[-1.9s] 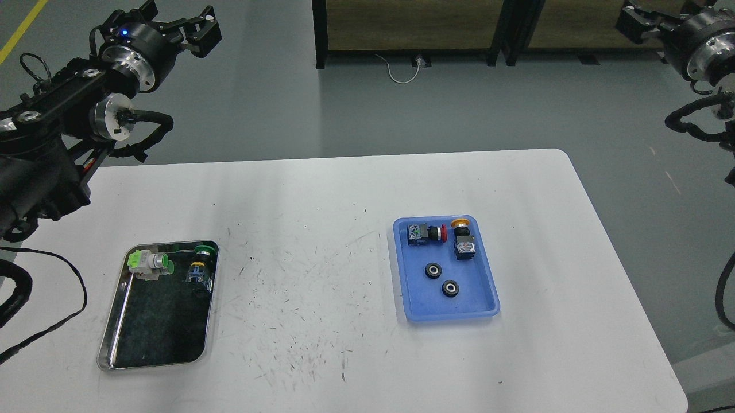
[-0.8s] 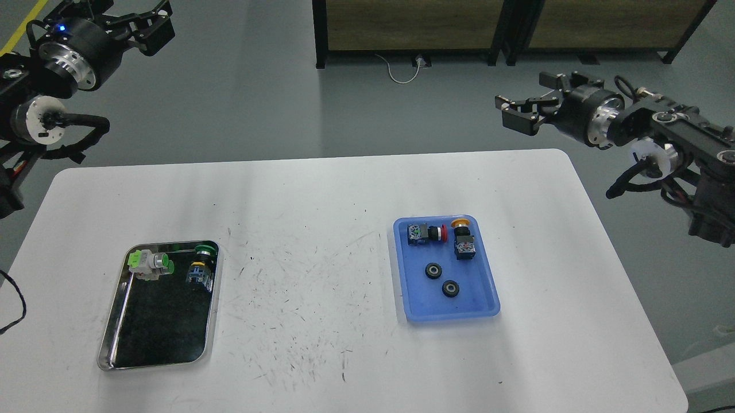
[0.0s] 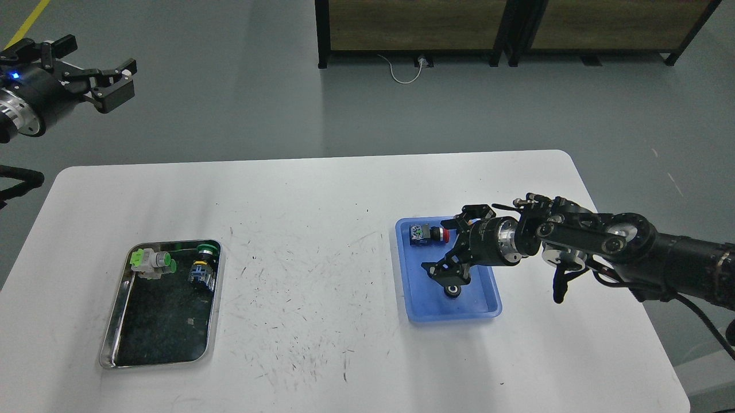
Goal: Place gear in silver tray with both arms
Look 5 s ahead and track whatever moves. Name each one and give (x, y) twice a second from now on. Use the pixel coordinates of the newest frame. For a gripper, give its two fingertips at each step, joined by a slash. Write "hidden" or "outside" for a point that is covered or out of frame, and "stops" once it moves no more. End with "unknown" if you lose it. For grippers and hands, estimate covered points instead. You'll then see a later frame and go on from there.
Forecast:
small black gear: (433, 271) (433, 271) (433, 271) (433, 271) (433, 271) (429, 261) (361, 260) (333, 277) (335, 288) (333, 300) (331, 312)
robot's left gripper: (107, 33)/(112, 83) (100, 35)/(105, 85) (99, 36)/(104, 86) (96, 36)/(101, 86) (92, 35)/(97, 85) (90, 35)/(95, 85) (79, 29)/(85, 80) (72, 30)/(78, 81) (65, 26)/(73, 78) (60, 28)/(67, 80) (58, 28)/(66, 80)
robot's right gripper: (424, 212)/(452, 239) (424, 243)/(451, 267) (425, 243)/(446, 262) (431, 241)/(447, 257) (431, 248)/(440, 256) (428, 245)/(433, 251) (368, 221)/(374, 227) (320, 260)/(329, 266) (328, 260)/(337, 266) (320, 288)/(329, 297) (323, 269)/(345, 295)

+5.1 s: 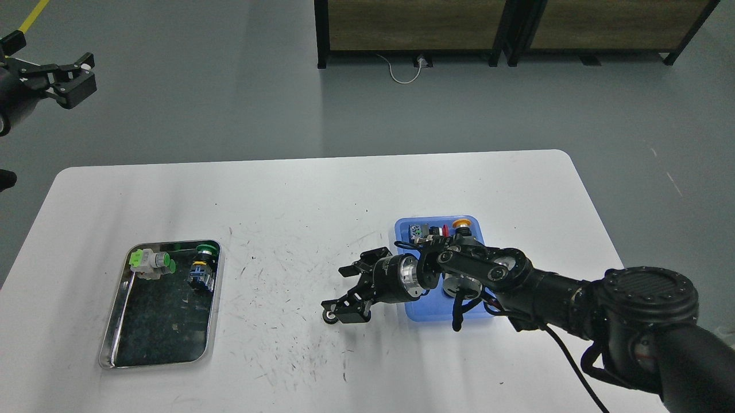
small black gear: (331, 314) (331, 314) (331, 314) (331, 314) (331, 314) (331, 314) (333, 315) (334, 315) (300, 270) (209, 272) (171, 322)
robot's left gripper: (58, 28)/(65, 79) (120, 52)/(122, 100) (327, 196)/(311, 229) (353, 289)/(332, 315) (343, 301)/(323, 326) (340, 299)/(325, 318) (336, 309)/(325, 323) (338, 315)/(332, 321) (308, 269)/(303, 277) (216, 263)/(211, 272) (176, 320)/(170, 331)
robot's right gripper: (324, 262)/(348, 290) (361, 117)/(376, 157) (502, 5)/(499, 55) (499, 6)/(498, 57) (496, 7)/(495, 58) (495, 8)/(494, 58) (495, 8)/(494, 58) (496, 10)/(495, 60) (496, 13)/(495, 62) (487, 16)/(487, 66) (466, 25)/(468, 74)

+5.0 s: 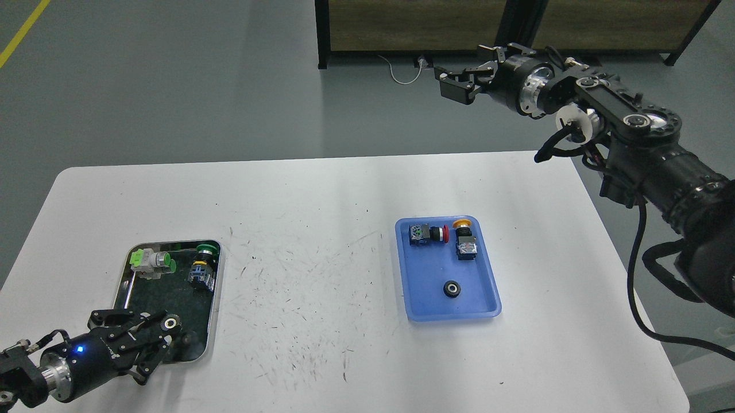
small black gear: (451, 288) (451, 288) (451, 288) (451, 288) (451, 288) (451, 288) (451, 288) (451, 288) (450, 287) (435, 269) (368, 290)
robot's left gripper: (177, 320)/(170, 331) (179, 317)/(169, 335) (168, 292)/(153, 326) (119, 137)/(120, 180) (103, 69)/(111, 117) (98, 66)/(106, 114) (98, 66)/(106, 115) (97, 69)/(104, 117) (93, 69)/(99, 117) (94, 70)/(99, 118) (91, 78)/(95, 125)
robot's right gripper: (466, 26)/(468, 74) (460, 27)/(464, 74) (445, 39)/(452, 85) (444, 145)/(466, 178) (439, 240)/(467, 265) (427, 254)/(455, 277) (434, 257)/(461, 279) (438, 264)/(455, 277) (449, 269)/(456, 275) (434, 250)/(440, 255) (356, 257)/(364, 264)

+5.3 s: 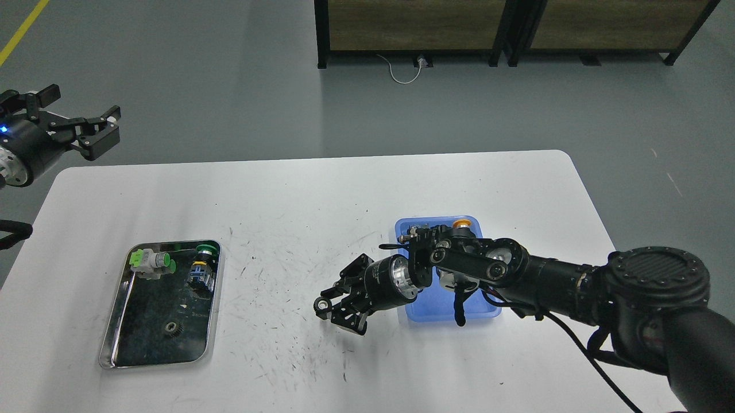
small black gear: (323, 305) (329, 316) (330, 315) (330, 315) (330, 315) (330, 315) (330, 315) (330, 315) (329, 315) (323, 310) (276, 260)
robot's left gripper: (90, 82)/(94, 128) (85, 81)/(89, 128) (93, 85)/(95, 131) (263, 172)/(251, 208) (341, 293)/(323, 322) (343, 302)/(325, 331) (339, 302)/(325, 324) (343, 303)/(332, 321) (332, 311)/(322, 327) (332, 316)/(327, 324) (303, 253)/(298, 261)
robot's right gripper: (318, 284)/(327, 290) (318, 286)/(342, 302) (318, 210)/(343, 234) (418, 69)/(432, 105) (462, 44)/(474, 82) (459, 46)/(472, 84) stops

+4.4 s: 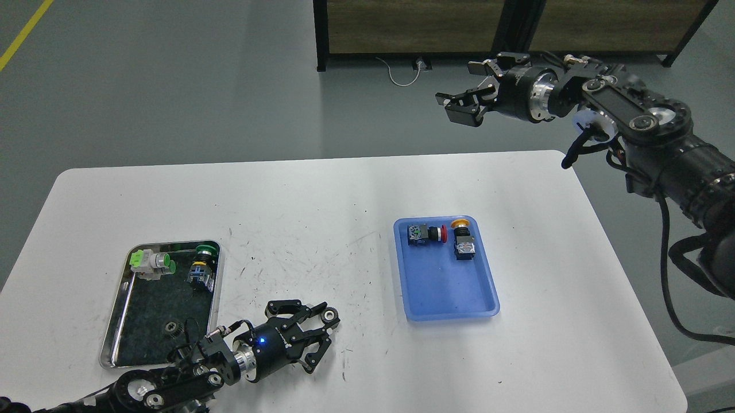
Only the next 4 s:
small black gear: (328, 315) (281, 266) (223, 255) (168, 287) (167, 301) (173, 304) stops
robot's left gripper: (332, 316)/(326, 324) (311, 260)/(307, 269) (217, 240)/(212, 250) (172, 288)/(166, 299) (173, 296)/(167, 309) (175, 286)/(163, 314) (130, 192)/(124, 229) (169, 45)/(167, 91) outside/(192, 36)
robot's right gripper: (456, 47)/(469, 85) (457, 47)/(469, 85) (449, 49)/(462, 87) (434, 50)/(448, 87) (423, 52)/(438, 90) (424, 51)/(438, 89) (463, 27)/(475, 69) outside/(609, 33) outside/(636, 23)

